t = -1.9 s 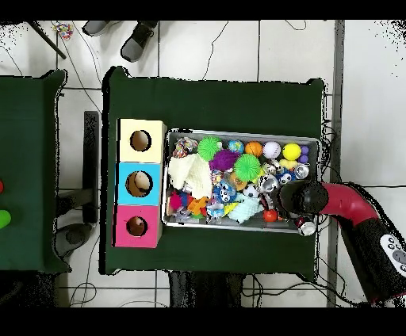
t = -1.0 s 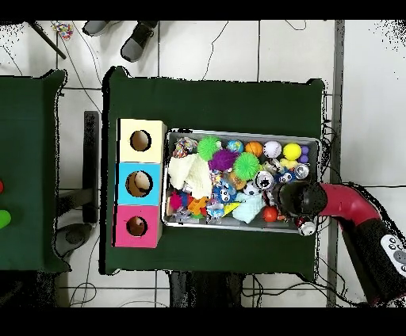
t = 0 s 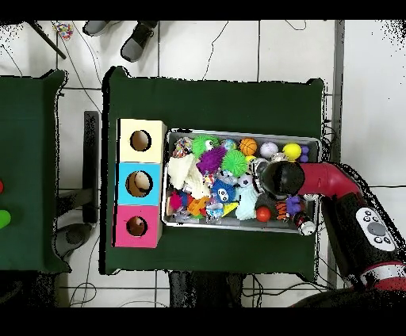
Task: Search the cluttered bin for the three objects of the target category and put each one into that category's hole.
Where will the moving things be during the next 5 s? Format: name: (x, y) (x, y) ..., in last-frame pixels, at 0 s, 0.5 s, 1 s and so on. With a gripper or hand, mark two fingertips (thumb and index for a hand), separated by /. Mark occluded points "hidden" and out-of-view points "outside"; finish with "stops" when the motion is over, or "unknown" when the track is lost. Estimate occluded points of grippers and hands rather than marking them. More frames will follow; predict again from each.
orange and black striped toy: (282, 211) (282, 213) (281, 217) (285, 220) (286, 220) (286, 221) (286, 222) (287, 223) (277, 221) (247, 212) hidden
silver drink can: (257, 168) (261, 173) (270, 185) (268, 197) (269, 198) (269, 198) (269, 198) (269, 198) (269, 198) (270, 197) hidden
light blue cloth: (246, 201) (248, 203) (255, 207) (253, 210) stops
gripper: (258, 185)/(268, 180) (260, 187)/(270, 182) (271, 206)/(282, 203) (279, 219)/(290, 217) (279, 219)/(291, 217) (284, 220)/(288, 220) (285, 221)/(288, 221) (285, 222)/(289, 222) (277, 221)/(280, 221) (245, 214)/(249, 213) (220, 188)/(224, 187)

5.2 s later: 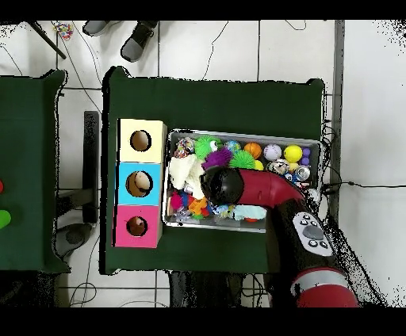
orange and black striped toy: hidden hidden hidden (243, 182) (243, 212) (222, 239) (215, 248) (216, 252) (217, 255) (215, 261) (203, 261)
gripper: (217, 178)/(220, 177) (217, 162)/(220, 161) (225, 161)/(228, 160) (247, 179)/(251, 178) (248, 213)/(251, 212) (224, 241)/(227, 240) (216, 251)/(220, 250) (219, 252)/(222, 251) (219, 257)/(222, 256) (217, 262)/(221, 261) (205, 263)/(209, 262)

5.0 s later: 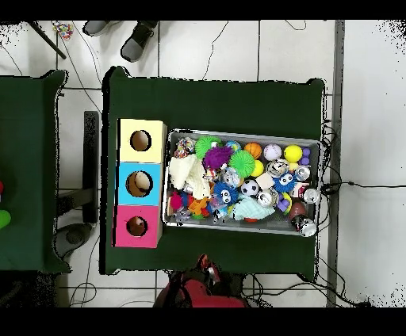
orange and black striped toy: (203, 261) (192, 262) (188, 271) (155, 283) (135, 290) (140, 288) (139, 292) (129, 285) (126, 271) (128, 265) (127, 263)
gripper: (205, 263)/(209, 262) (194, 263)/(197, 261) (190, 272)/(193, 271) (159, 283)/(162, 282) (135, 290)/(138, 289) (144, 286)/(148, 285) (141, 293)/(144, 292) (131, 283)/(134, 282) (129, 270)/(132, 269) (131, 264)/(135, 263) (131, 262)/(134, 261)

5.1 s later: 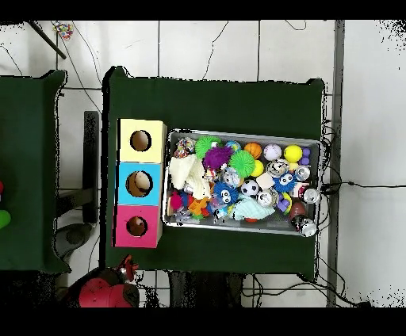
orange and black striped toy: (127, 262) (126, 257) (119, 261) (113, 264) (115, 256) (123, 242) (133, 230) (137, 226) stops
gripper: (131, 261)/(134, 260) (129, 255)/(132, 254) (123, 261)/(126, 260) (115, 263)/(118, 262) (118, 254)/(122, 253) (128, 239)/(131, 238) (144, 221)/(148, 221) (147, 218)/(151, 217) (147, 217)/(150, 217) (146, 217)/(151, 216) (143, 217)/(154, 214)

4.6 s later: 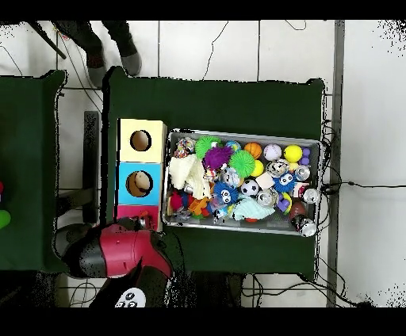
orange and black striped toy: (134, 226) (134, 226) (135, 225) (135, 225) (132, 226) (126, 230) (123, 233) (131, 230) (138, 228) stops
purple bowl: hidden hidden (23, 185) (30, 184) (19, 173) (6, 145) (9, 131) (10, 131) (25, 118) (23, 106) (14, 103)
blue bowl: hidden hidden hidden hidden hidden hidden hidden (32, 89) (23, 86) (20, 85) (11, 86)
human hand: outside outside outside (9, 128)/(20, 137) (12, 149)/(22, 156) (6, 126)/(16, 132) (4, 122)/(11, 126) (31, 104)/(40, 109) (36, 87)/(49, 90) (35, 84)/(48, 88) (25, 89)/(36, 96)
gripper: (147, 217)/(150, 216) (143, 217)/(154, 214) (143, 217)/(154, 214) (142, 218)/(153, 215) (135, 223)/(147, 220) (130, 229)/(142, 226) (119, 236)/(131, 232) (127, 230)/(140, 227) (140, 222)/(153, 220) (140, 222)/(153, 219) (143, 220)/(156, 218)

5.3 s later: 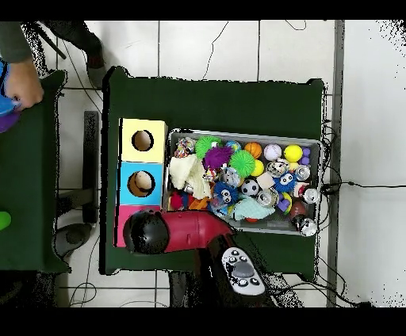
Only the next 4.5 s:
gripper: (145, 218)/(158, 216) (147, 218)/(160, 215) (168, 214)/(181, 211) (200, 226)/(213, 223) (229, 242)/(241, 242) (243, 256)/(255, 257) (238, 251)/(249, 251) (250, 232)/(260, 233) stops

